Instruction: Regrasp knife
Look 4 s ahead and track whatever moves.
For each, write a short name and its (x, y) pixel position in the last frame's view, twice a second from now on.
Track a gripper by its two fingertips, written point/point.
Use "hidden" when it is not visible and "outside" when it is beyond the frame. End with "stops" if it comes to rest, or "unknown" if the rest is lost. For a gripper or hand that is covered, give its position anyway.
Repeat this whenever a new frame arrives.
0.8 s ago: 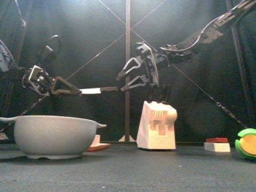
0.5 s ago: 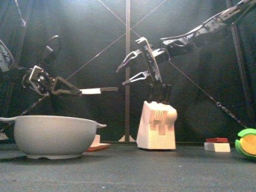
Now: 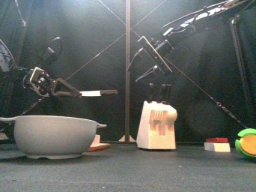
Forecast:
knife with black handle: (97, 93) (97, 93) (97, 94) (96, 97) (97, 99) (102, 109) (99, 103) (98, 104) (100, 110)
left gripper: (82, 95)/(81, 93) (82, 95)/(81, 94) (82, 95)/(81, 94) (81, 98)/(80, 96) (82, 99)/(81, 98) (87, 110)/(86, 108) (85, 105)/(84, 103) (84, 105)/(83, 104) (85, 112)/(84, 110)
right gripper: (128, 71)/(136, 81) (130, 74)/(140, 81) (129, 73)/(140, 82) (121, 77)/(129, 83) (113, 74)/(116, 81) (113, 88)/(116, 94) (111, 98)/(114, 103) (111, 105)/(112, 108) (111, 111)/(113, 114)

